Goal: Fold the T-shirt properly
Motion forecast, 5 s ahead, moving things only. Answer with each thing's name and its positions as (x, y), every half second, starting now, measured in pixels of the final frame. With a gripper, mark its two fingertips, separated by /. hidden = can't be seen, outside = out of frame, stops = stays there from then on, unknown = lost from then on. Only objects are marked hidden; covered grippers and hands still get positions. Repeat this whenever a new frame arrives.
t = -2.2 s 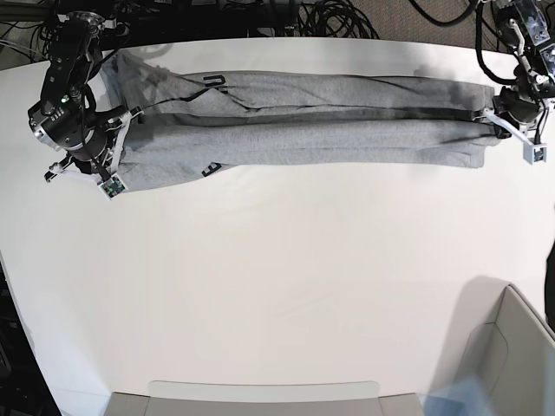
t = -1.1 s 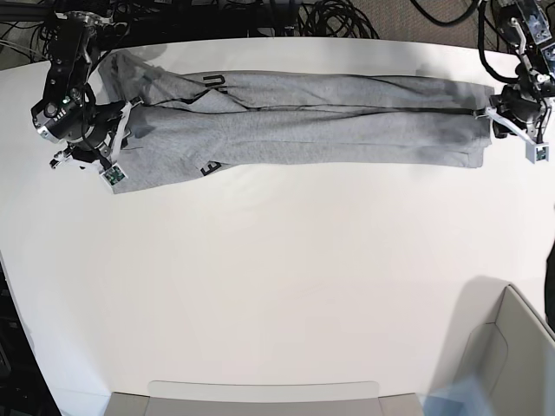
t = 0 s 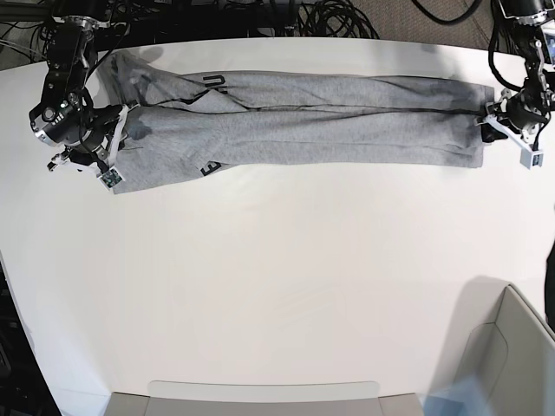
grey T-shirt with black lettering: (279, 121) (278, 123) (277, 122) (302, 122) (301, 123) (284, 123) (265, 122) stops
robot's left gripper: (488, 132)/(476, 132) (478, 132)/(467, 133) (471, 129)/(470, 129) (503, 125)/(502, 125) (501, 137)/(499, 137) (430, 136)/(429, 135) (364, 130)/(362, 129) (338, 128)/(337, 127) (343, 131)/(336, 129) (342, 139)/(342, 139) (351, 123)/(351, 123)

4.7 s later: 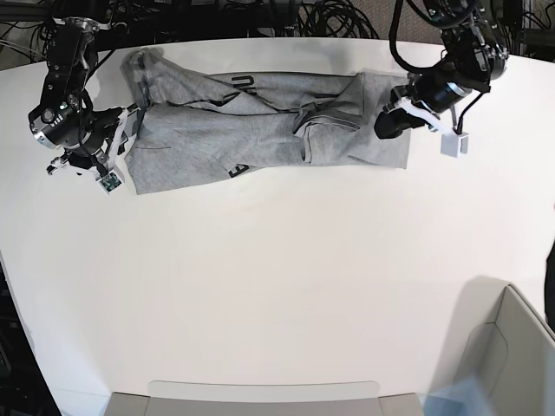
robot's left gripper: (372, 129)/(372, 129) (319, 97)/(319, 97) (311, 99)/(311, 99) (345, 129)/(345, 129) (300, 89)/(300, 89) (302, 110)/(302, 110) (331, 120)/(331, 120) (329, 133)/(329, 133) (329, 132)/(329, 132) (329, 132)/(329, 132) (328, 144)/(328, 144)
robot's right gripper: (118, 151)/(104, 159) (119, 151)/(105, 160) (98, 166)/(84, 172) (100, 165)/(86, 171) (100, 168)/(85, 174) (100, 166)/(86, 173) (109, 161)/(95, 167) (128, 134)/(115, 137) (152, 129)/(141, 130) (189, 128)/(178, 130) (188, 149)/(186, 150)

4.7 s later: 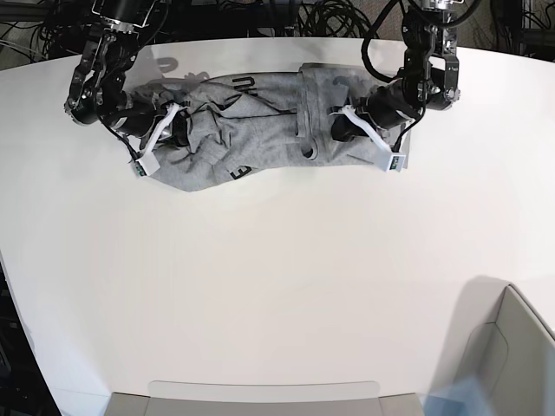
grey T-shirt with black lettering: (271, 123) (256, 133) (240, 144) (224, 154) (240, 149) (256, 144) (268, 140) (275, 137) (276, 137) (277, 136) (282, 131)
robot's left gripper: (329, 132)/(329, 132) (328, 147)/(327, 147) (346, 147)/(345, 147) (383, 149)/(383, 149) (383, 142)/(383, 142) (405, 140)/(404, 140) (411, 130)/(411, 130) (411, 129)/(410, 129) (414, 121)/(414, 122) (414, 122)/(414, 122) (414, 127)/(414, 127)
robot's right gripper: (192, 135)/(188, 136) (141, 169)/(139, 170) (94, 194)/(91, 194) (130, 195)/(128, 196) (174, 209)/(171, 211) (242, 172)/(240, 175) (298, 153)/(297, 156) (329, 121)/(325, 133) (331, 151)/(327, 163) (238, 191)/(237, 191) (298, 99)/(298, 99)

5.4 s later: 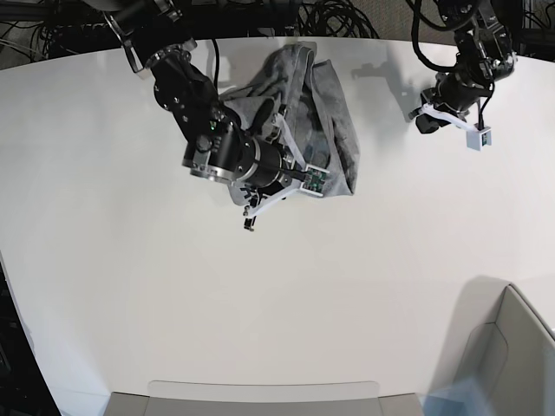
grey T-shirt with black lettering: (282, 130) (283, 130) (283, 129) (283, 128) (283, 128) (290, 138) (297, 166) (291, 186) (303, 196) (337, 210) (387, 216)
robot's left gripper: (414, 128)/(414, 128) (414, 128)/(413, 128) (412, 128)/(412, 128) (353, 146)/(353, 146) (277, 97)/(277, 96) (299, 81)/(299, 80) (346, 168)/(346, 168) (322, 239)/(321, 239) (275, 157)/(274, 157) (343, 178)/(342, 177) (404, 178)/(403, 178)
robot's right gripper: (297, 180)/(297, 180) (349, 185)/(349, 186) (355, 174)/(355, 175) (245, 243)/(245, 243) (191, 174)/(191, 174) (214, 152)/(214, 153) (256, 118)/(256, 118) (171, 152)/(171, 153) (139, 151)/(138, 151) (147, 139)/(147, 139) (148, 138)/(148, 138)

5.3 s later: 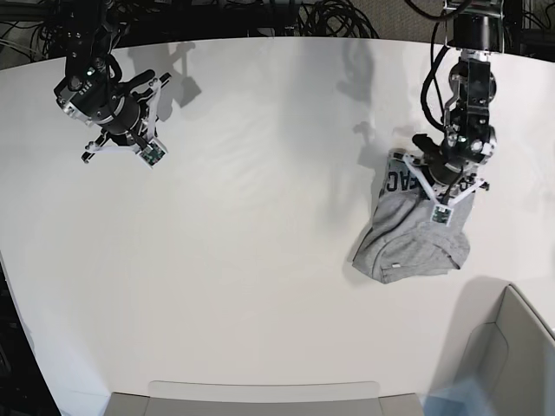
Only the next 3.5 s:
robot's left gripper: (422, 182)/(421, 182) (433, 158)/(433, 158) (439, 37)/(438, 37) outside outside outside outside outside
robot's right gripper: (148, 139)/(148, 139) (151, 102)/(151, 102) outside outside outside outside outside outside

